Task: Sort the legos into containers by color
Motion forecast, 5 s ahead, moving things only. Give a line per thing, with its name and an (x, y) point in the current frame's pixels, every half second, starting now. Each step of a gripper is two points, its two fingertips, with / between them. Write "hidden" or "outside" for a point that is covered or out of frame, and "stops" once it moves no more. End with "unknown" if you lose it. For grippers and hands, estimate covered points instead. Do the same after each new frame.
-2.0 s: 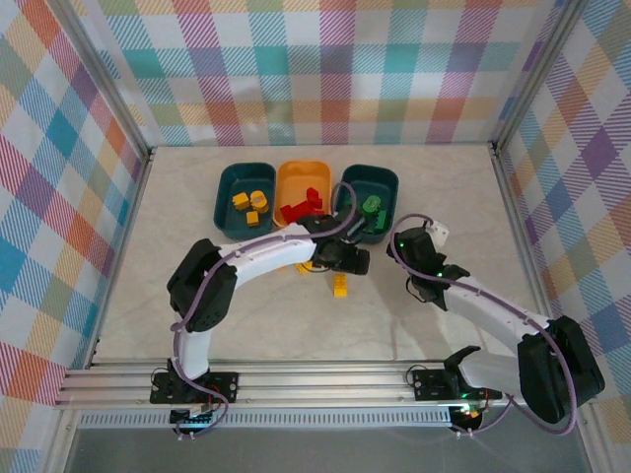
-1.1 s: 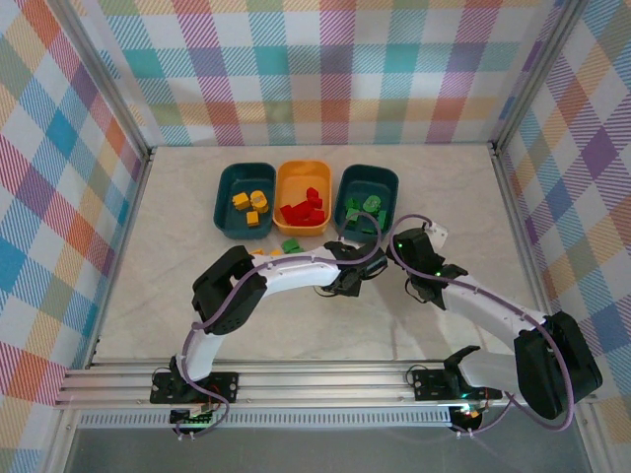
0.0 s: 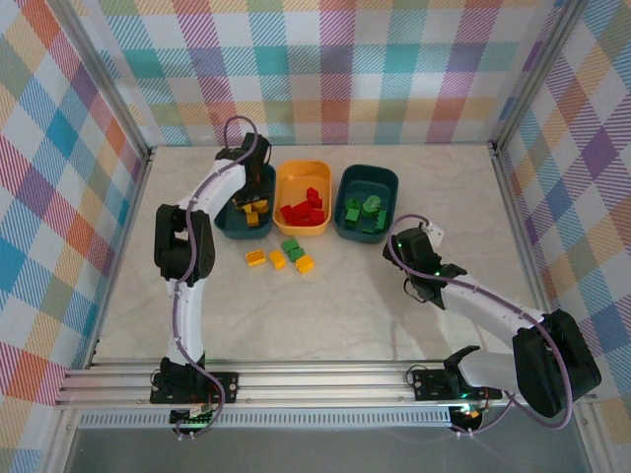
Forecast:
long yellow lego brick: (255, 257) (255, 257) (255, 257) (255, 258) (253, 258) (246, 244) (238, 230) hidden (233, 222) stops
robot's left gripper: (245, 201)/(259, 197) (244, 226)/(270, 218) (242, 258)/(267, 251) (242, 257)/(264, 250) (247, 259)/(261, 255) (233, 196)/(247, 188) (239, 210)/(254, 200) (249, 205)/(278, 190) (275, 254)/(302, 249) (277, 260)/(296, 257) (278, 263)/(287, 262)
robot's right gripper: (395, 243)/(421, 255) (392, 243)/(418, 255) (390, 244)/(415, 255) (388, 246)/(414, 257) (388, 247)/(413, 258) (379, 248)/(404, 257) (343, 251)/(369, 253) (345, 251)/(371, 253) (358, 243)/(387, 248) stops

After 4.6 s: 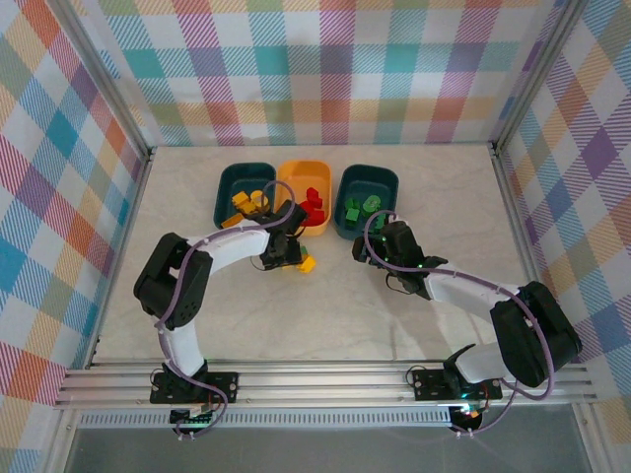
small yellow lego brick: (286, 260) hidden hidden (233, 212) hidden hidden (230, 209) stops
stepped yellow lego brick: (307, 264) (305, 266) (305, 266) (305, 266) (305, 266) hidden hidden hidden (260, 198) stops
robot's left gripper: (277, 262)/(293, 259) (276, 258)/(286, 257) (229, 205)/(239, 200) (228, 207)/(250, 195) (290, 255)/(319, 253) (294, 269)/(313, 270) (296, 257)/(306, 258) (251, 203)/(260, 198) (244, 199)/(265, 186) (227, 237)/(247, 218) (221, 287)/(242, 266)
robot's right gripper: (359, 245)/(387, 250) (360, 245)/(387, 250) (360, 246)/(387, 251) (360, 246)/(387, 251) (367, 247)/(395, 254) (369, 245)/(397, 253) (368, 245)/(396, 253) (368, 244)/(396, 253) (365, 245)/(393, 253) (309, 263)/(333, 254) (292, 258)/(315, 246)

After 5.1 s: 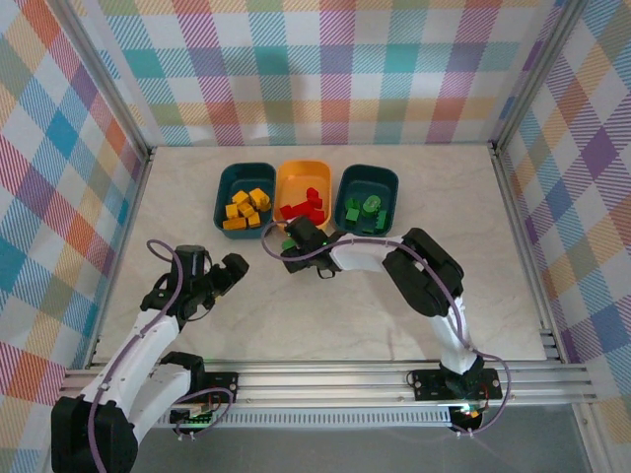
robot's left gripper: (221, 287)/(242, 266) (220, 289)/(243, 268) (245, 302)/(267, 283) (265, 304)/(289, 289) (243, 300)/(269, 283) (212, 311)/(236, 287) (209, 315)/(233, 290) (211, 314)/(235, 290) (217, 314)/(242, 290) (221, 311)/(247, 289) (222, 296)/(250, 277)
robot's right gripper: (291, 257)/(313, 246) (297, 253)/(308, 247) (316, 231)/(329, 227) (361, 197)/(375, 197) (339, 205)/(361, 203) (282, 255)/(304, 245) (281, 251)/(302, 243) (284, 250)/(296, 245) (292, 231)/(305, 226) (361, 202)/(375, 202) (359, 203)/(390, 203)

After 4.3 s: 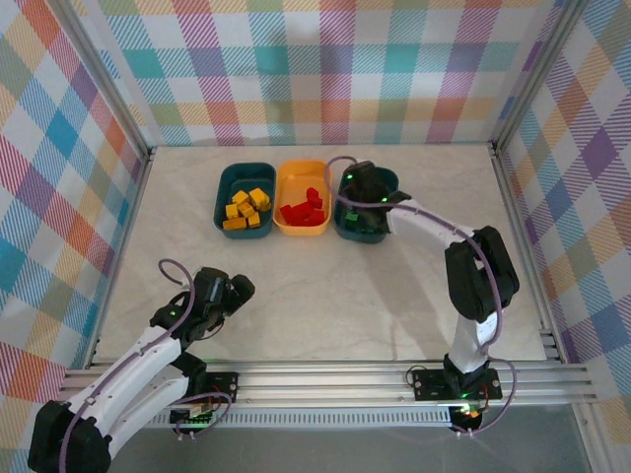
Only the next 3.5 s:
robot's left gripper: (220, 309)/(245, 286) (222, 310)/(249, 289) (209, 254)/(236, 233) (182, 242)/(217, 228) (184, 249)/(219, 241) (195, 238)/(228, 233) stops
robot's right gripper: (348, 196)/(362, 195) (357, 204)/(382, 204) (335, 218)/(370, 205) (365, 212)/(399, 202) (397, 221)/(432, 211) (422, 228)/(455, 229) (419, 226)/(452, 226) (418, 226)/(451, 226)

